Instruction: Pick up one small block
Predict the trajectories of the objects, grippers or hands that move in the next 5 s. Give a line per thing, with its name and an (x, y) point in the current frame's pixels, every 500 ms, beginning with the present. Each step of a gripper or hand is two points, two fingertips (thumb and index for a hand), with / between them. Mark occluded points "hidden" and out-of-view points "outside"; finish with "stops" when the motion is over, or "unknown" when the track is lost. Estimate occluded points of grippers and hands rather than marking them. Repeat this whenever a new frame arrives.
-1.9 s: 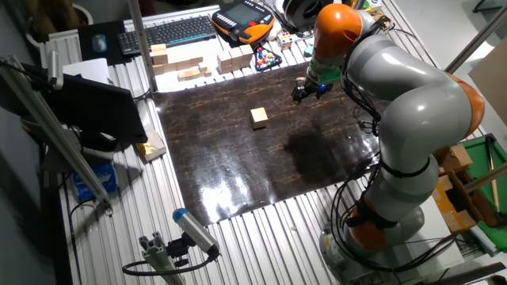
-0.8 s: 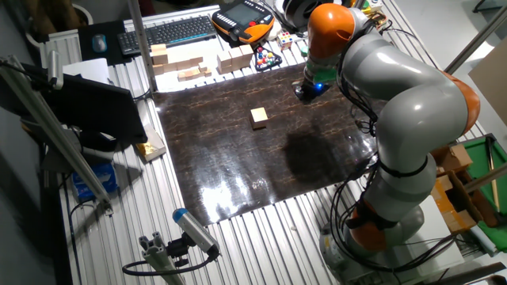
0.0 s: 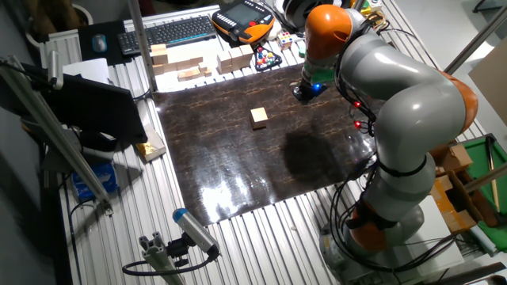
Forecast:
gripper: (303, 103)/(303, 103) (295, 104)/(295, 104) (290, 107)/(290, 107) (285, 109)/(285, 109) (282, 111)/(282, 111) (282, 111)/(282, 111) (282, 111)/(282, 111) (271, 111)/(277, 110) (262, 113)/(277, 110) (253, 114)/(272, 112) (250, 116)/(269, 113)

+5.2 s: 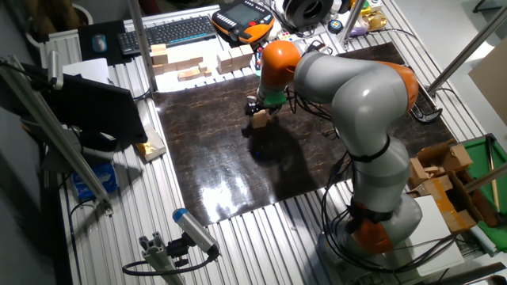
small wooden block: (258, 118) (258, 118) (258, 118) (258, 118) (259, 118) (259, 118) (260, 117) (267, 115) (276, 110) (280, 107) (280, 107)
gripper: (249, 116)/(268, 113) (248, 116)/(267, 113) (247, 117)/(266, 113) (247, 117)/(266, 114) (247, 118)/(266, 114) (249, 118)/(265, 115) (251, 118)/(264, 115) (259, 114)/(272, 111) (267, 109)/(281, 106) stops

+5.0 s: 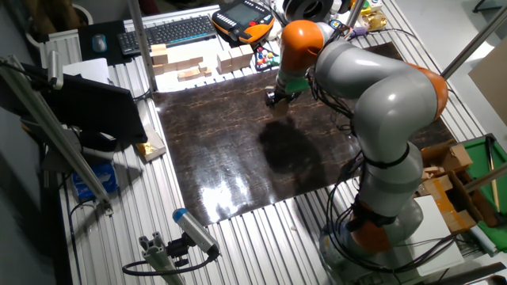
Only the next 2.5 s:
small wooden block: (280, 107) (287, 103) (293, 100) stops
human hand: outside outside (181, 4)/(183, 9) (183, 6)/(186, 12) (187, 8)/(191, 16) (190, 10)/(195, 19)
gripper: (270, 107)/(284, 104) (277, 102)/(291, 99) (284, 99)/(298, 96) stops

